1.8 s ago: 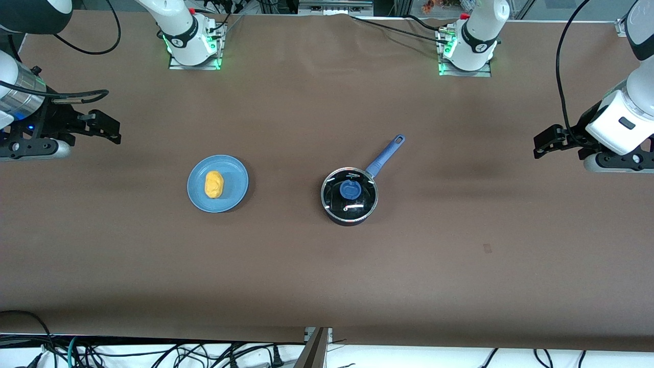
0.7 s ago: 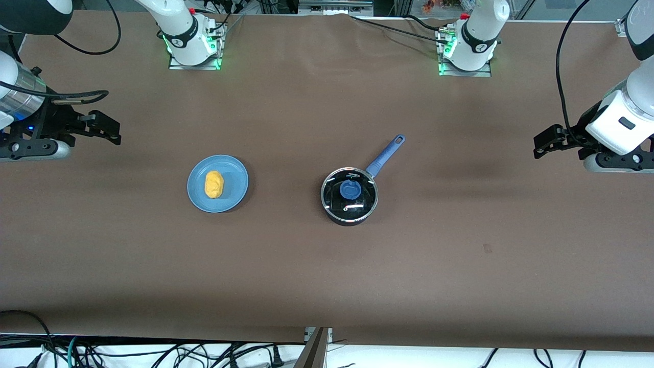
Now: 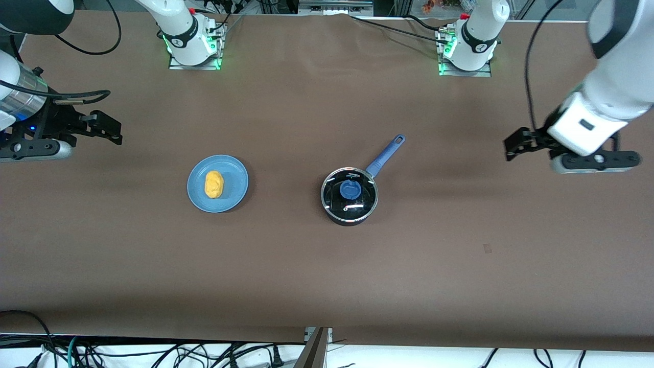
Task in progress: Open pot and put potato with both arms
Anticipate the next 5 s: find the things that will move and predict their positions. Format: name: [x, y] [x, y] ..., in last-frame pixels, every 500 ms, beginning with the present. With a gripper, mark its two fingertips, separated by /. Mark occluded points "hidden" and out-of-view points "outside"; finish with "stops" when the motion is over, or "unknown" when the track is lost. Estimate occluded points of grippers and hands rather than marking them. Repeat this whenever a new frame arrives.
robot's left gripper: [508, 157]/[548, 156] [449, 160]/[485, 155] [392, 169]/[423, 159] [366, 180]/[393, 168] [349, 188]/[373, 174] [344, 198]/[367, 183] [342, 205]/[364, 189] [340, 205]/[363, 190] [338, 204]/[361, 189] [339, 201]/[362, 186] [341, 199]/[362, 184]
robot's right gripper: [77, 143]/[119, 141] [80, 145]/[121, 143] [102, 166]/[140, 164] [158, 186]/[192, 184] [188, 189]/[217, 190] [196, 186]/[223, 189] [199, 185]/[226, 188] [206, 186]/[222, 188] [205, 188]/[220, 190] [201, 192]/[217, 193] [200, 195]/[216, 196]

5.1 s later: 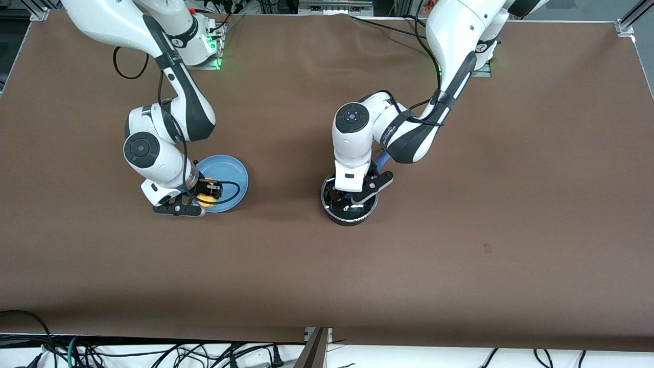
yellow potato: [206, 192] [206, 192] [207, 194] [215, 195] [247, 191] [300, 186] [340, 183] [346, 181] [361, 198] [346, 192] [338, 188]
glass lid with blue knob: [349, 194] [352, 192] [353, 189] [356, 190] [374, 197] [430, 199] [504, 207] [534, 214] [511, 214] [497, 208] [491, 204]
robot's left gripper: [341, 199]/[362, 184] [344, 197]/[364, 183] [348, 192]/[359, 185] [349, 194]/[360, 187] [366, 201]/[379, 193] [423, 204]/[437, 196] [498, 210]/[514, 206] [530, 217]/[546, 215] [503, 217]/[517, 215] [490, 209]/[503, 208] [484, 206]/[496, 205]
robot's right gripper: [200, 195]/[216, 196] [200, 195]/[216, 197] [200, 196]/[215, 198] [206, 197]/[222, 198] [241, 192]/[257, 194] [294, 186]/[308, 191] [337, 183]/[350, 189] [342, 179]/[355, 186] [327, 178]/[351, 189] [250, 188]/[282, 190] [160, 187]/[196, 180]

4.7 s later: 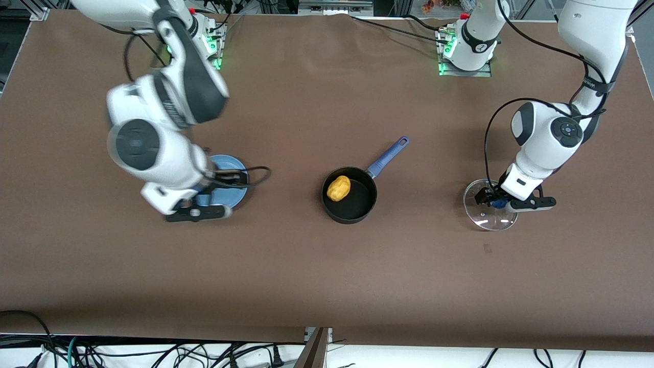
robot's left gripper: [485, 207]/[497, 206] [484, 206]/[496, 204] [486, 204]/[498, 204] [485, 206]/[504, 205] [502, 211]/[523, 209] [526, 208]/[552, 206] [543, 194]/[574, 189] [545, 181]/[583, 175] [547, 176]/[586, 170] [549, 154]/[589, 149] [564, 145]/[605, 140]
robot's right gripper: [206, 188]/[241, 186] [120, 177]/[159, 171] [74, 143]/[118, 140] [69, 138]/[112, 134] stops

